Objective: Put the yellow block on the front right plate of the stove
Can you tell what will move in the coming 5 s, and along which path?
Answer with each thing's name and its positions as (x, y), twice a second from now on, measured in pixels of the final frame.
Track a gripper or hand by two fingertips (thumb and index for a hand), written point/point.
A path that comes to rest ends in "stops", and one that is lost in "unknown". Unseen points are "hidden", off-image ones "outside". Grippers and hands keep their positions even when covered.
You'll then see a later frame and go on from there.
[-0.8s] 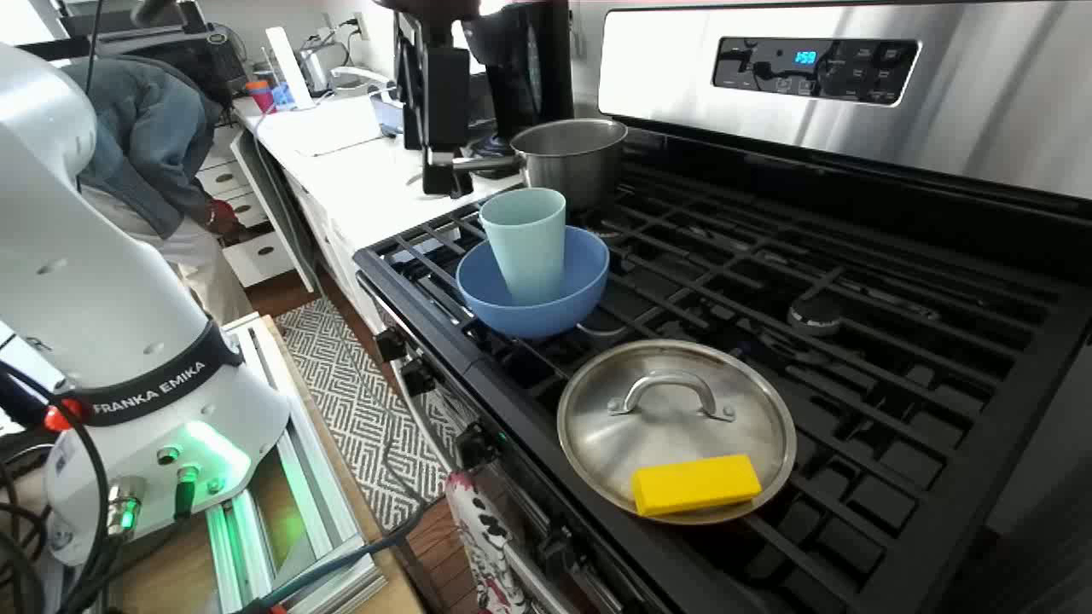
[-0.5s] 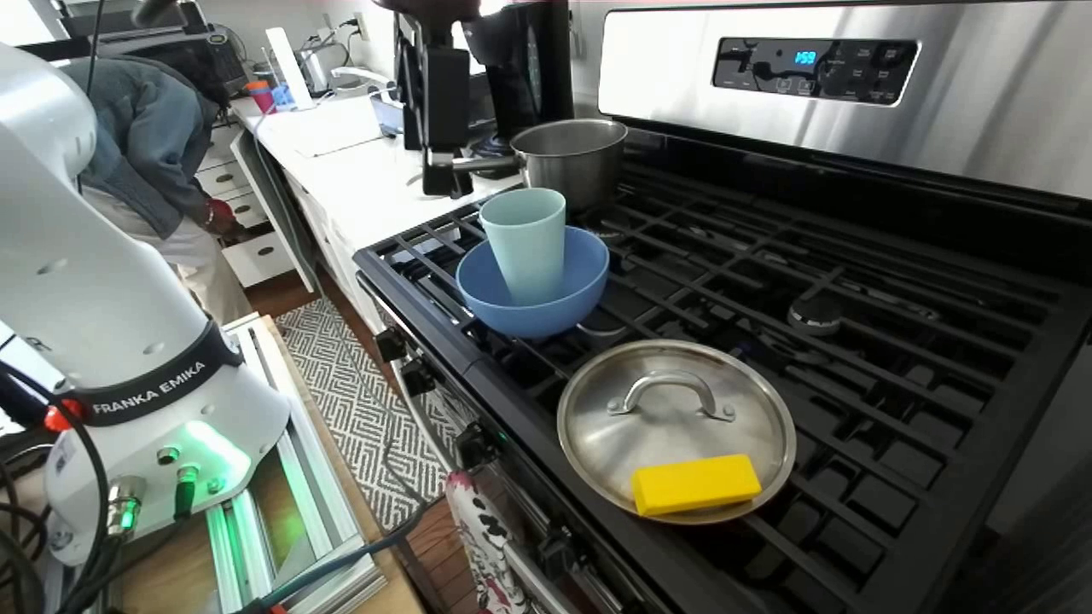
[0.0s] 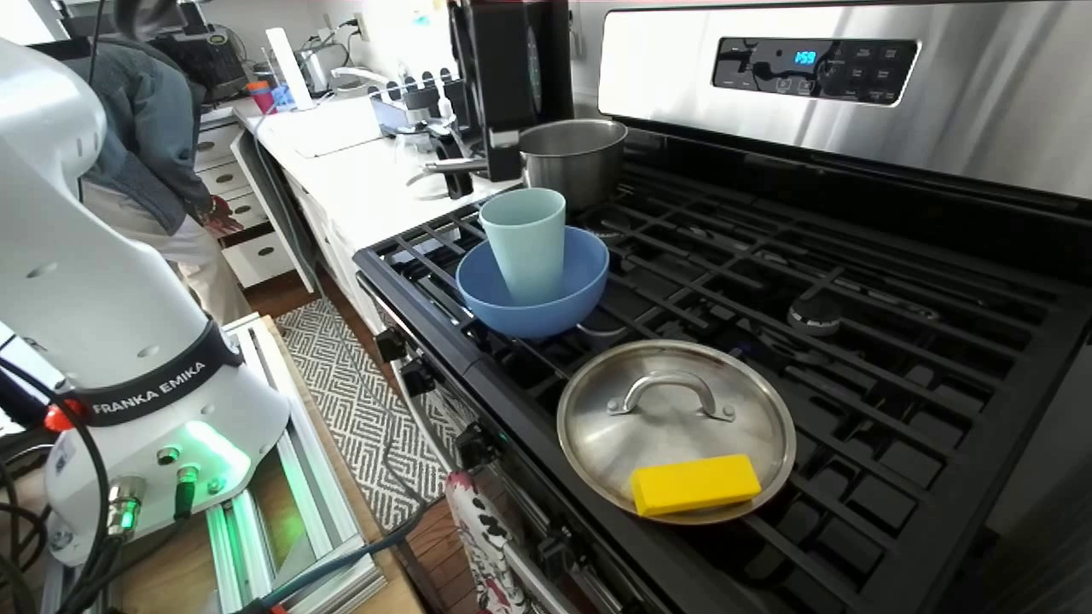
yellow block: (696, 484) (696, 484) (696, 484) (696, 484) (696, 484) (696, 484) (696, 484) (697, 472) (700, 452) (755, 181) (768, 143)
person's hand: (237, 222)/(230, 235) (240, 223)/(235, 240) (240, 225)/(235, 241) (239, 226)/(234, 242) outside (247, 85)/(253, 94) (188, 97)/(187, 108) outside outside outside outside
gripper: (503, 177)/(484, 130) (591, 285)/(582, 198) (608, 362)/(606, 265) (689, 443)/(678, 322) (678, 532)/(684, 398) (668, 546)/(679, 422) (674, 552)/(678, 432) (698, 523)/(694, 468) (710, 478)/(698, 439) (785, 191)/(755, 176) (780, 161)/(750, 147)

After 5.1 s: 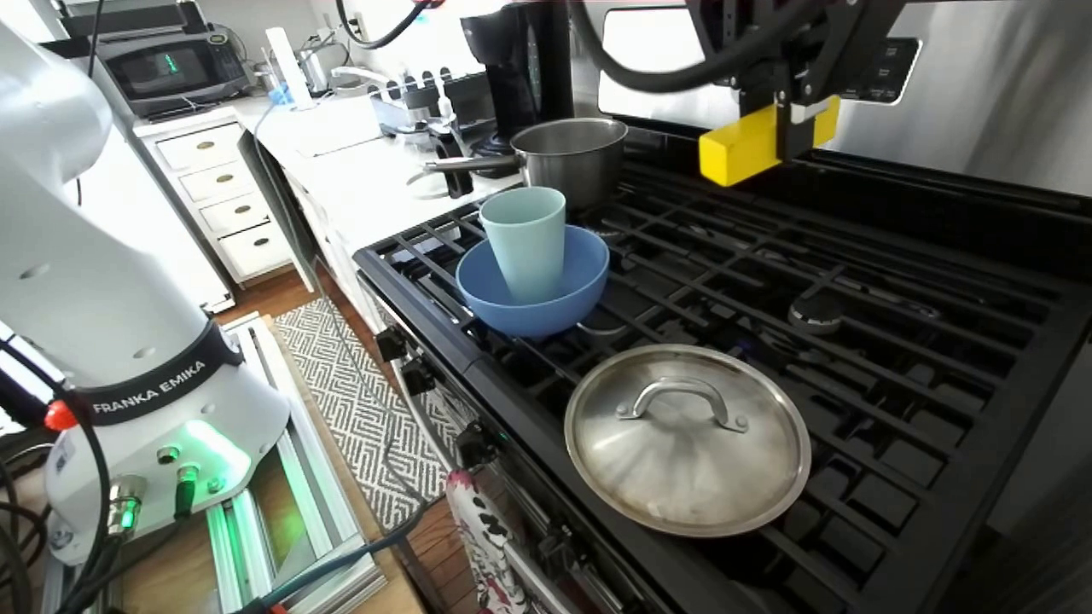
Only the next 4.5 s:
yellow block: (770, 140) (827, 155) (883, 169) (922, 190) (925, 221) (910, 248) (911, 271) (918, 282) stops
gripper: (789, 155)/(758, 142) (976, 77)/(925, 74) (990, 136)/(943, 129) (934, 226)/(897, 214) (955, 247)/(917, 235) (929, 254)/(894, 243) (923, 284)/(889, 275) (935, 287)/(901, 278) (954, 284)/(887, 265) (988, 250)/(883, 226)

